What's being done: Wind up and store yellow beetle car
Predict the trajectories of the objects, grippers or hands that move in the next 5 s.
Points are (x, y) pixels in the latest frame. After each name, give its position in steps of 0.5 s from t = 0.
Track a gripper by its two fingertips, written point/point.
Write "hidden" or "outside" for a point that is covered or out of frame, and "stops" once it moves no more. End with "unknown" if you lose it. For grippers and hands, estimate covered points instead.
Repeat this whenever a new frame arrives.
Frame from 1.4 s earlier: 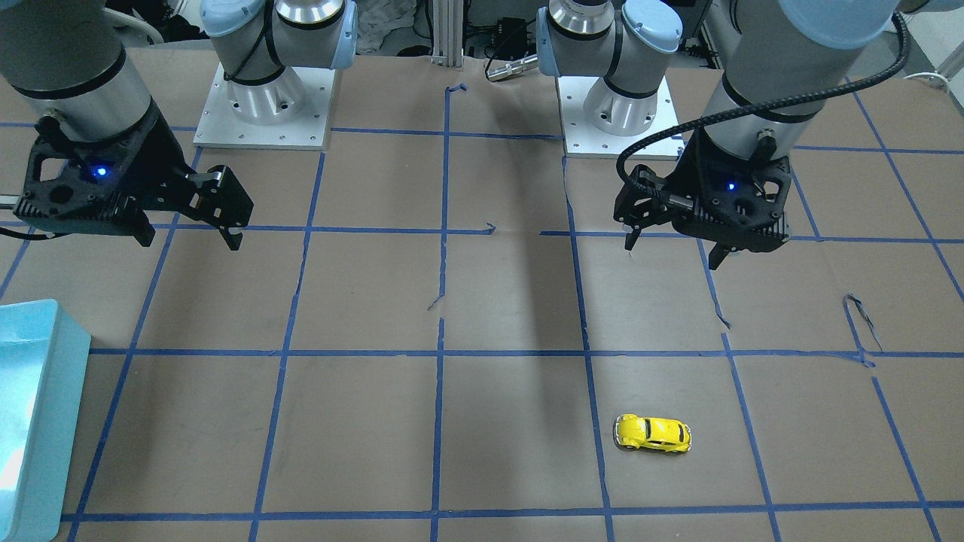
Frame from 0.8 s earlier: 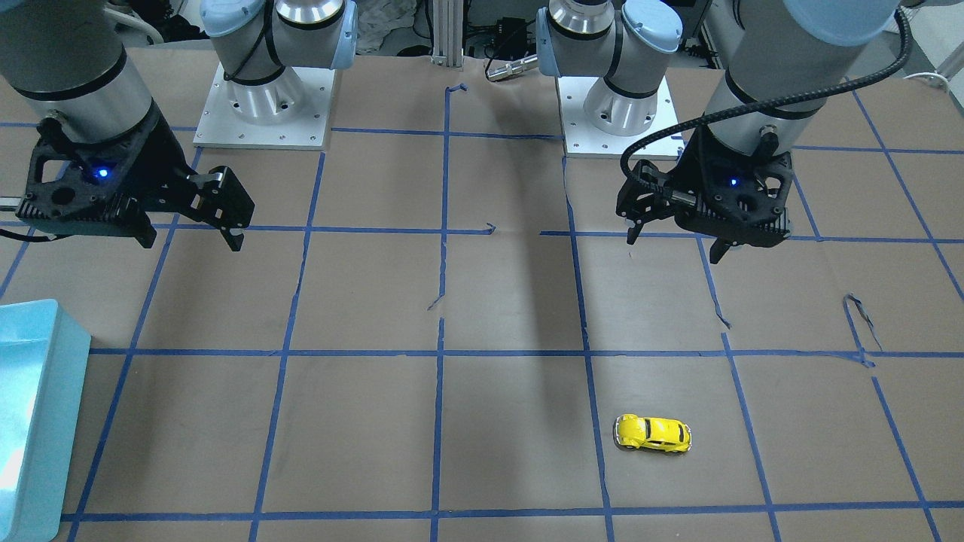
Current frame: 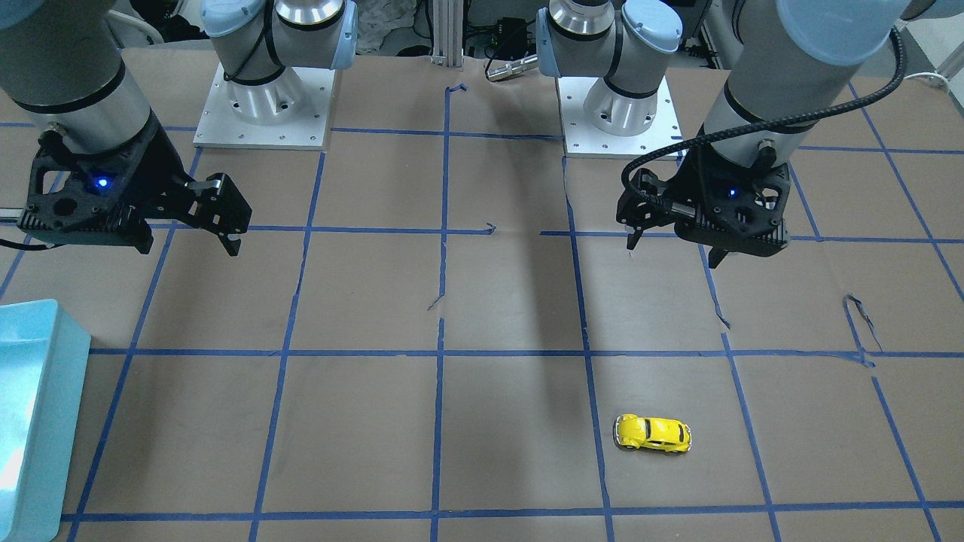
robot's left gripper: (702, 263)/(629, 247) (703, 261)/(630, 246) (703, 261)/(629, 246) (701, 261)/(628, 252) (695, 281)/(636, 305) (680, 322)/(648, 370) (666, 355)/(657, 413) (648, 383)/(645, 441) (646, 389)/(643, 445) (651, 392)/(651, 447) (650, 410)/(650, 436)
robot's right gripper: (233, 248)/(153, 246) (238, 248)/(159, 246) (237, 248)/(158, 246) (242, 247)/(164, 246) (244, 247)/(166, 246) (243, 246)/(165, 245) (247, 245)/(169, 244) (251, 244)/(174, 243) (251, 244)/(174, 243) (250, 244)/(174, 243) (245, 247)/(167, 246)

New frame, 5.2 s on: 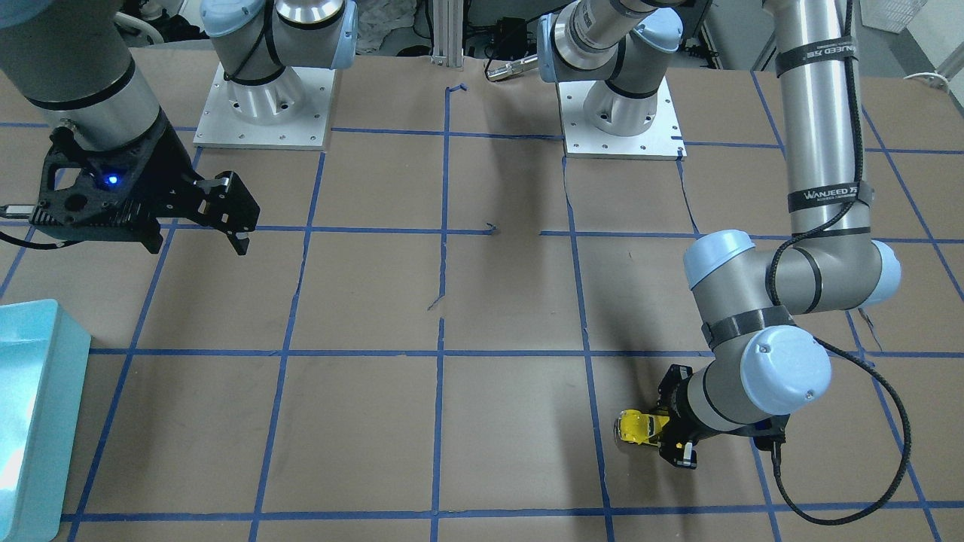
yellow beetle toy car: (654, 429) (629, 429) (604, 428) (578, 428) (595, 429) (620, 430) (659, 428) (699, 425) (674, 417) (629, 408) (442, 383)
robot's left gripper: (652, 414)/(652, 439) (627, 422)/(629, 447) (568, 416)/(571, 441) (572, 413)/(574, 437) (585, 414)/(586, 438) (614, 417)/(616, 441) (653, 415)/(655, 439) (696, 412)/(700, 435) (728, 404)/(731, 427) (743, 395)/(751, 445) (754, 385)/(757, 444)

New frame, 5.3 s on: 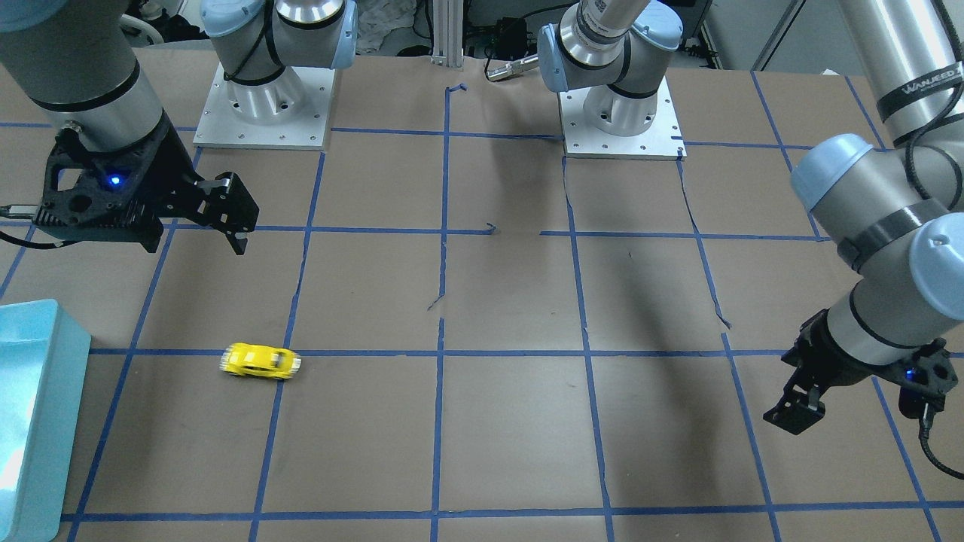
yellow beetle toy car: (261, 361) (206, 351) (151, 341) (123, 336) (123, 336) (123, 336) (123, 336) (123, 336) (123, 336) (98, 344) (59, 356)
robot's left gripper: (780, 365)/(766, 420) (857, 294)/(807, 334) (882, 268)/(817, 297) (843, 258)/(770, 276) (753, 269)/(676, 264) (730, 260)/(654, 249) (731, 252)/(656, 243) (726, 247)/(652, 237) (720, 244)/(648, 235) stops
robot's right gripper: (239, 247)/(160, 245) (240, 247)/(160, 246) (245, 259)/(166, 263) (190, 275)/(115, 311) (159, 258)/(111, 309) (123, 276)/(89, 329) (121, 301)/(94, 354) (129, 304)/(105, 356) (133, 315)/(117, 354) (132, 327)/(121, 352) (131, 309)/(118, 335)

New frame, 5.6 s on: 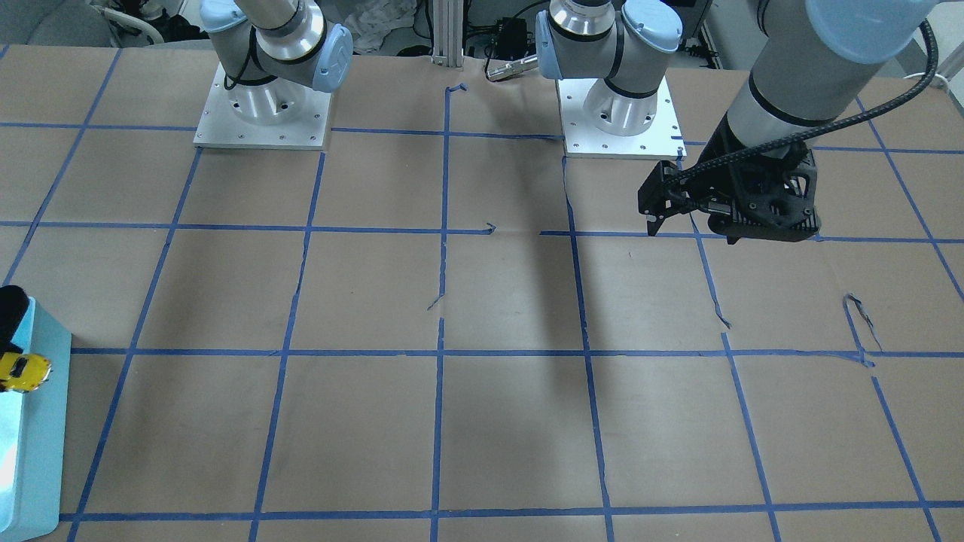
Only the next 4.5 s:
yellow beetle toy car: (15, 370) (9, 389) (3, 408) stops
robot's right gripper: (19, 349)/(4, 381) outside outside outside outside outside (112, 298)/(33, 352) (255, 249)/(169, 277) (287, 233)/(201, 238) (281, 236)/(196, 238)

